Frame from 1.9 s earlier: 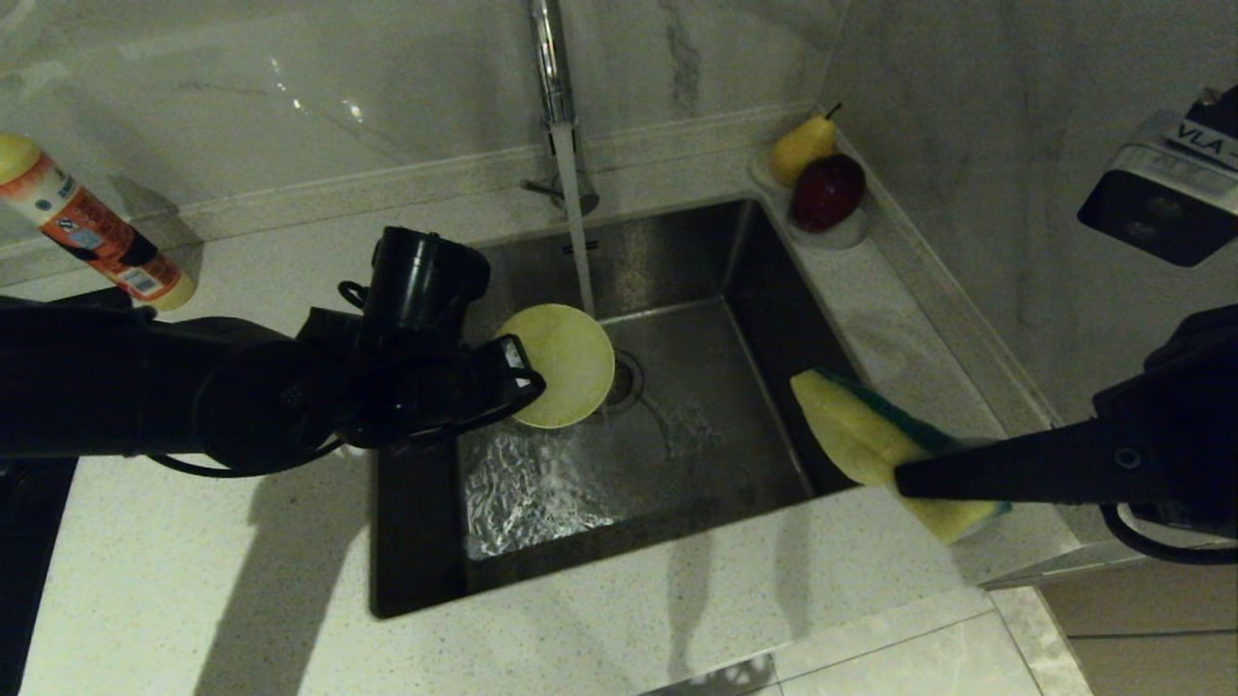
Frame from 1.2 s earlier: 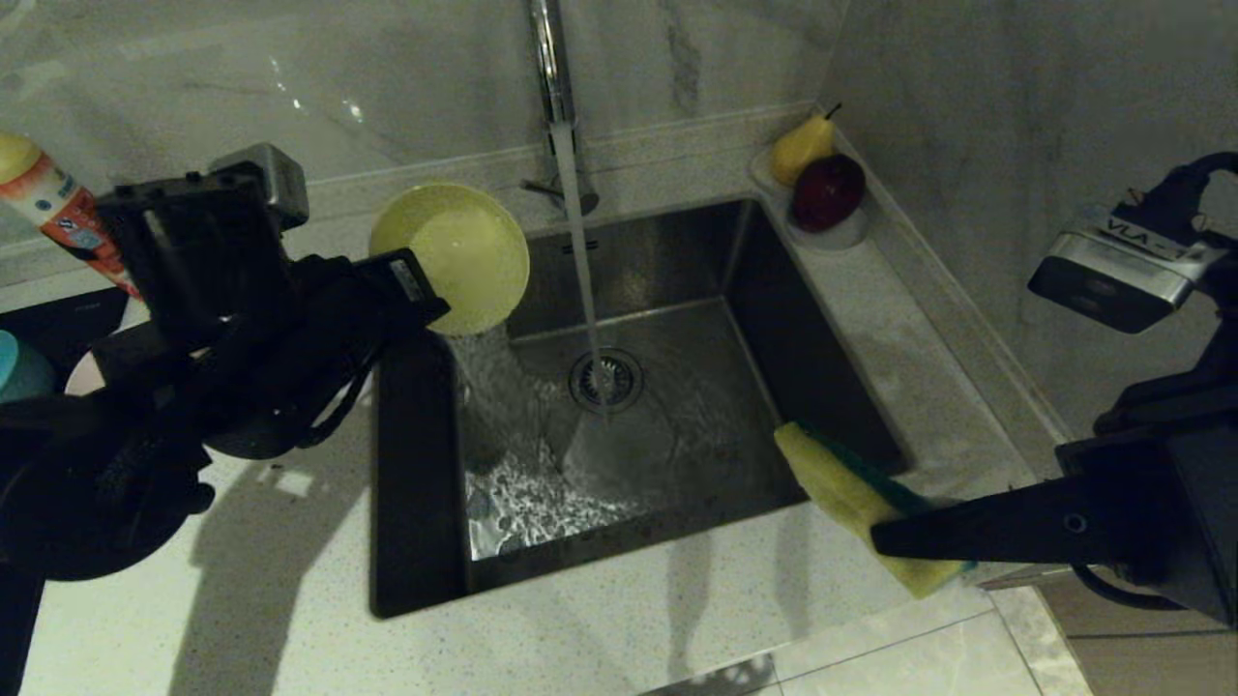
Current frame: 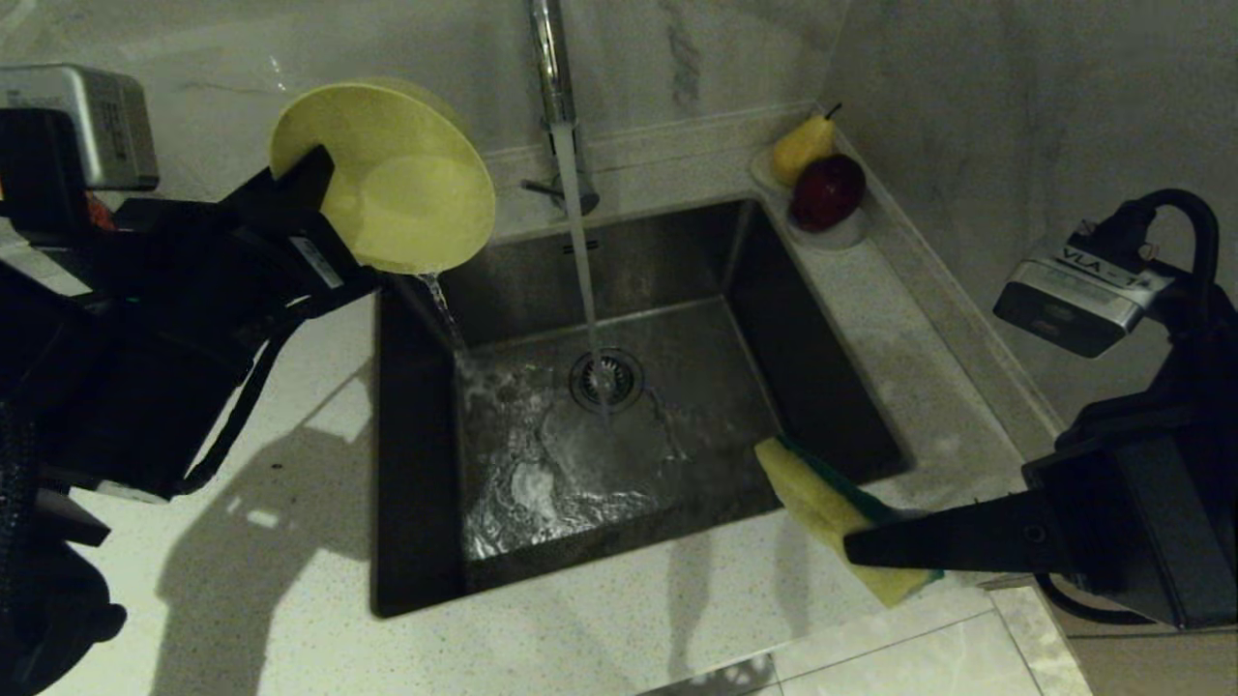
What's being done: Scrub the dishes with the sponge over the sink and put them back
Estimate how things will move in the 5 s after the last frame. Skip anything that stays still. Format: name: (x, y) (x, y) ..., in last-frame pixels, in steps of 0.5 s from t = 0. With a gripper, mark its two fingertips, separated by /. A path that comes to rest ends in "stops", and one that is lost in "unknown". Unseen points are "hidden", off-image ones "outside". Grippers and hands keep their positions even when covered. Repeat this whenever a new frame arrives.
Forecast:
yellow bowl: (383, 178) (385, 252) (319, 311) (242, 361) (208, 403) (201, 445) (198, 472) stops
yellow and green sponge: (851, 520) (882, 535) (897, 530) (900, 523) (886, 523) (881, 521) (880, 524) (886, 532) (892, 539) (897, 542) (906, 536)
robot's left gripper: (319, 160)/(321, 160) (323, 248)/(325, 248) (297, 334)/(299, 333) (183, 406)/(185, 405) (155, 459)/(156, 457) (134, 499)/(135, 498) (147, 533)/(148, 532) (148, 535)/(151, 532) (107, 522)/(171, 456) (28, 353)/(109, 289) (151, 213)/(153, 212)
robot's right gripper: (852, 559)/(852, 559) (878, 573)/(878, 573) (912, 571)/(912, 571) (905, 554)/(905, 554) (884, 552)/(885, 552) (884, 551)/(885, 551) (881, 554)/(882, 555) (889, 566)/(890, 566) (891, 572)/(892, 572) (897, 574)/(898, 574) (910, 571)/(911, 571)

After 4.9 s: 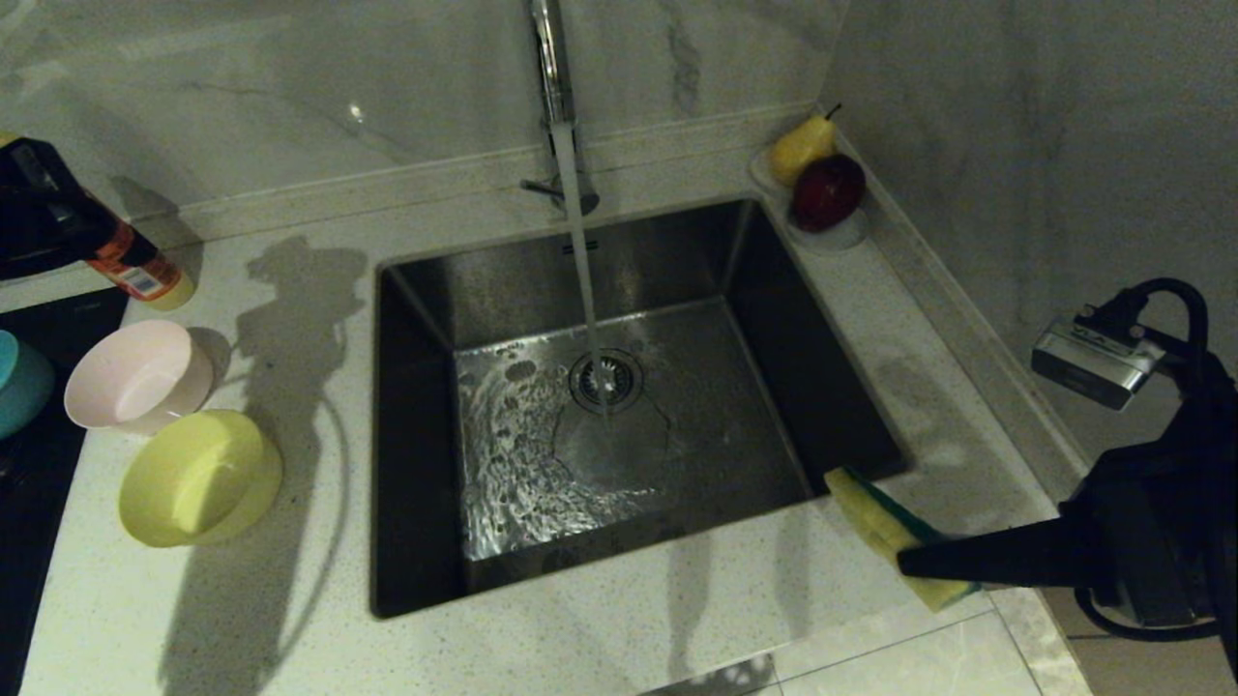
yellow and green sponge: (903, 539) (913, 526) (919, 522) (927, 507) (938, 489) (974, 461) (994, 497) (991, 496) (988, 495) (978, 481) (958, 446)
robot's left gripper: (97, 232)/(103, 228) (219, 224)/(221, 224) outside outside outside stops
robot's right gripper: (905, 572)/(906, 572) (914, 558)/(914, 558) (919, 553)/(920, 553) (927, 540)/(928, 541) (937, 521)/(939, 521) (971, 490)/(973, 490) (1001, 536)/(1002, 534) (1017, 559)/(1018, 557) (1013, 555)/(1015, 553) (988, 522)/(989, 521) (962, 484)/(963, 483)

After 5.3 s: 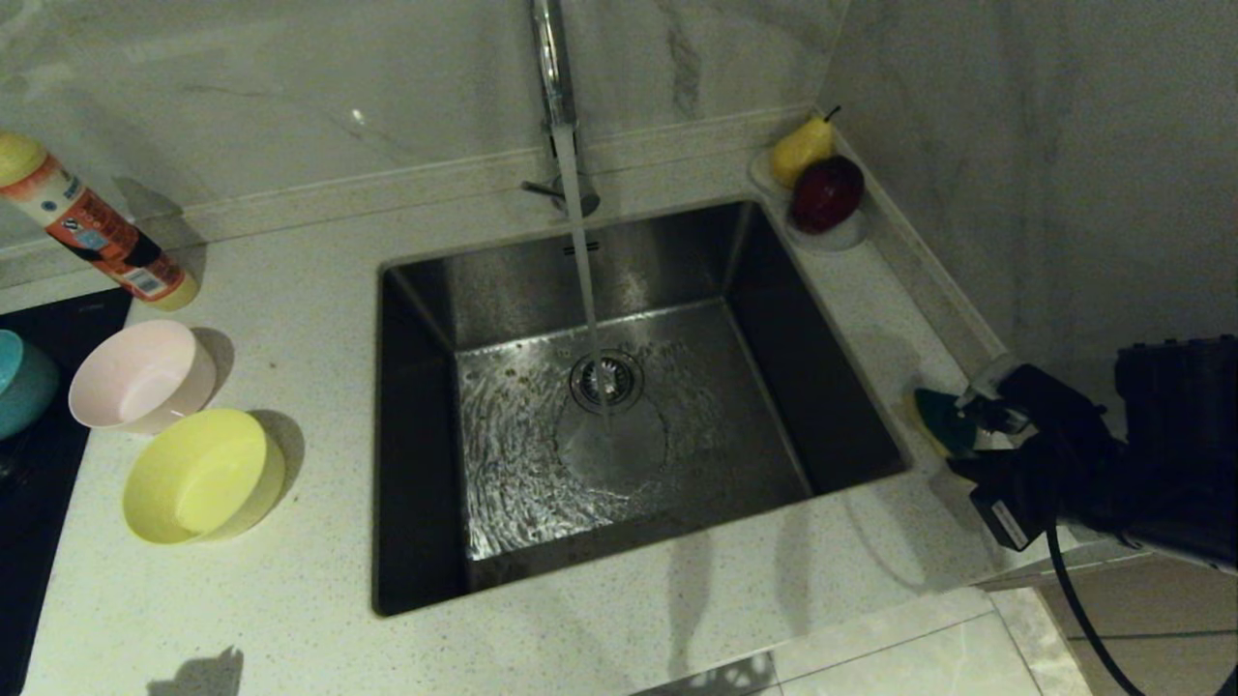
yellow and green sponge: (950, 429) (944, 404) (948, 395) (956, 391) stops
robot's right gripper: (953, 468)/(955, 466) (948, 440)/(950, 439) (931, 450)/(966, 422) (928, 456)/(988, 410) (919, 465)/(991, 411) (895, 460)/(972, 407) (928, 410)/(964, 388) (1010, 344)/(1012, 343) (1236, 436)/(1236, 435) outside outside

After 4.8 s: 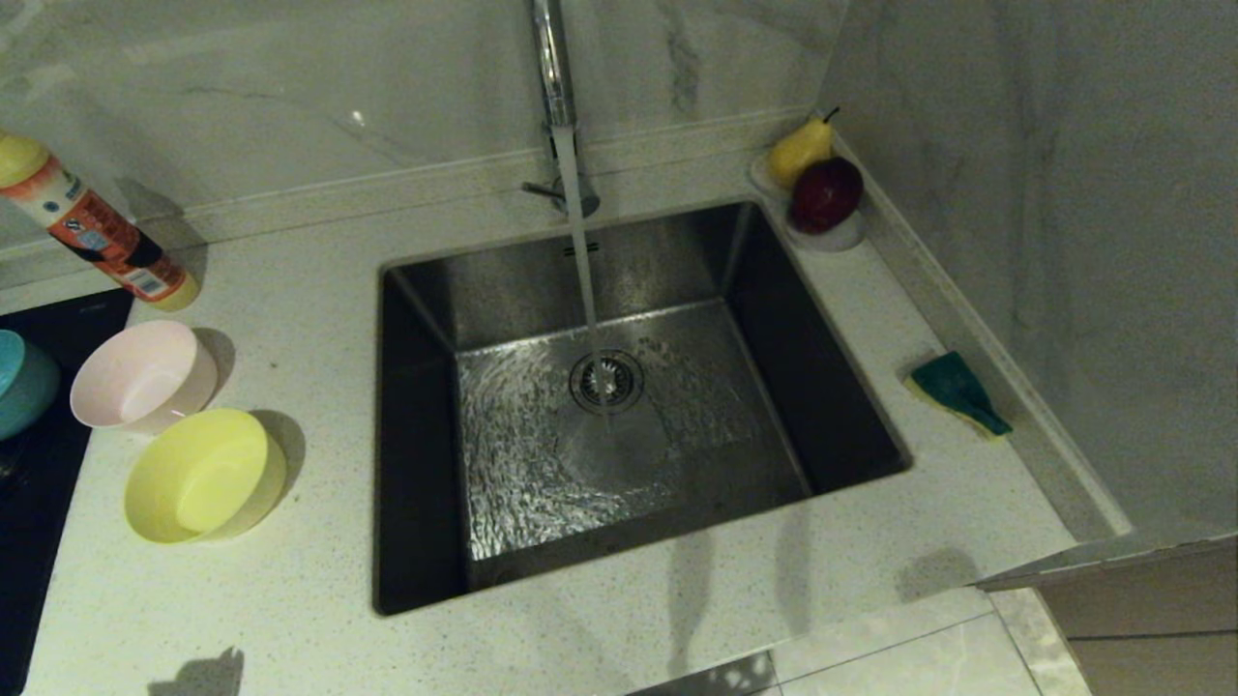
robot's left gripper: outside outside outside outside outside (17, 300)/(18, 299) (351, 218)/(352, 217) (472, 254)/(473, 253) (498, 265)/(499, 265) (509, 249)/(510, 248) (513, 231)/(514, 231)

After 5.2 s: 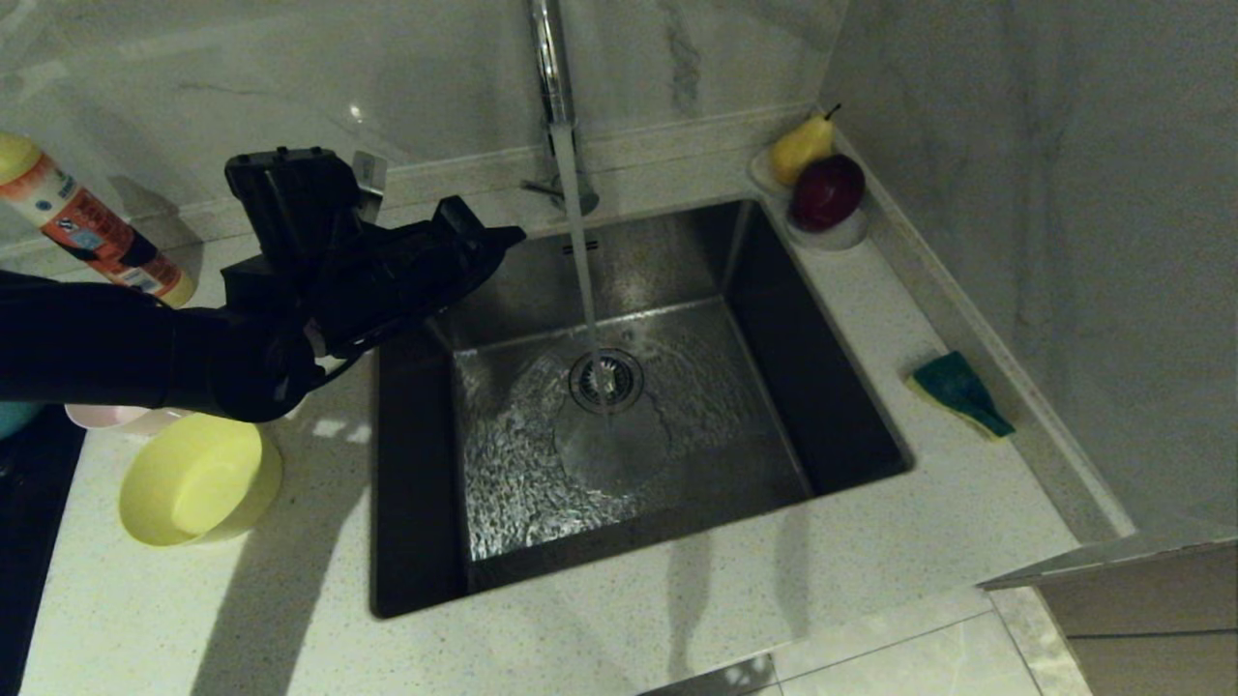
robot's left gripper: (514, 234)/(515, 234) (515, 220)/(515, 219) (521, 208)/(522, 207) (520, 197)/(521, 196) (525, 196)/(526, 195) (526, 181)/(527, 180) (516, 195)/(517, 194) (517, 195)/(517, 194) (537, 194)/(537, 193) (542, 170)/(542, 169) (529, 166)/(530, 165)

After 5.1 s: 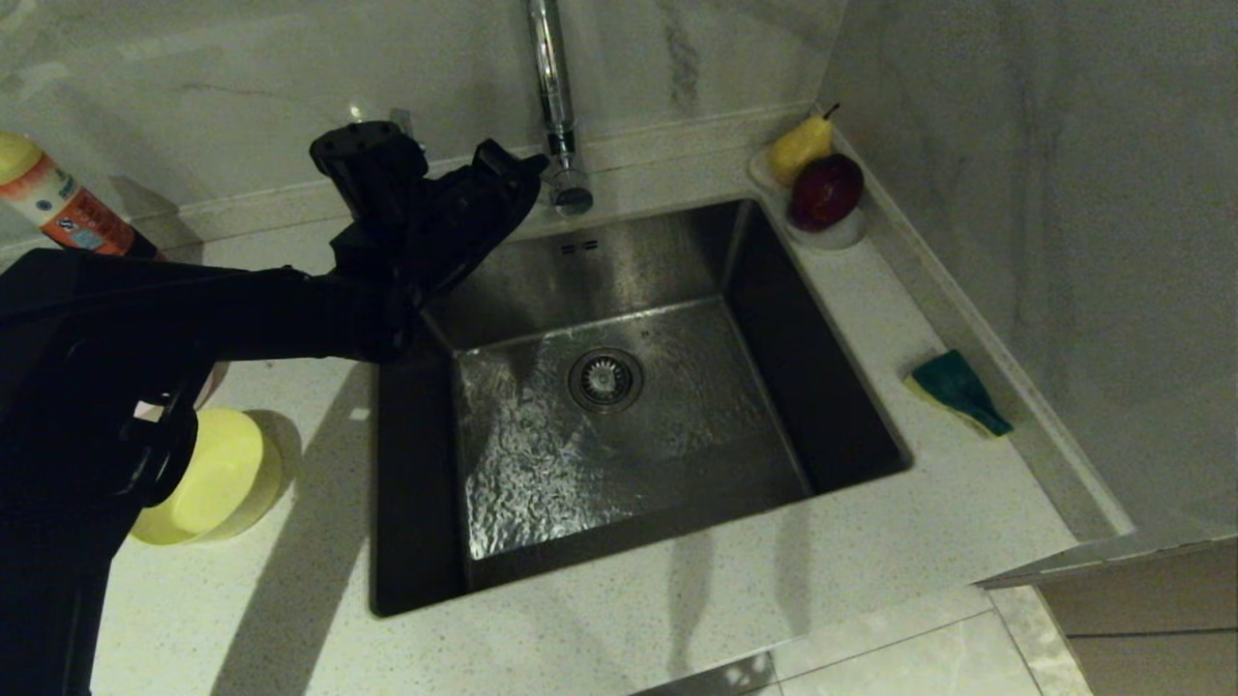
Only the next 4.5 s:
robot's left gripper: (526, 164)/(527, 163) (514, 170)/(514, 169) (487, 149)/(488, 148) (285, 183)/(286, 183) outside outside outside outside outside/(50, 302) (7, 402)/(103, 344)

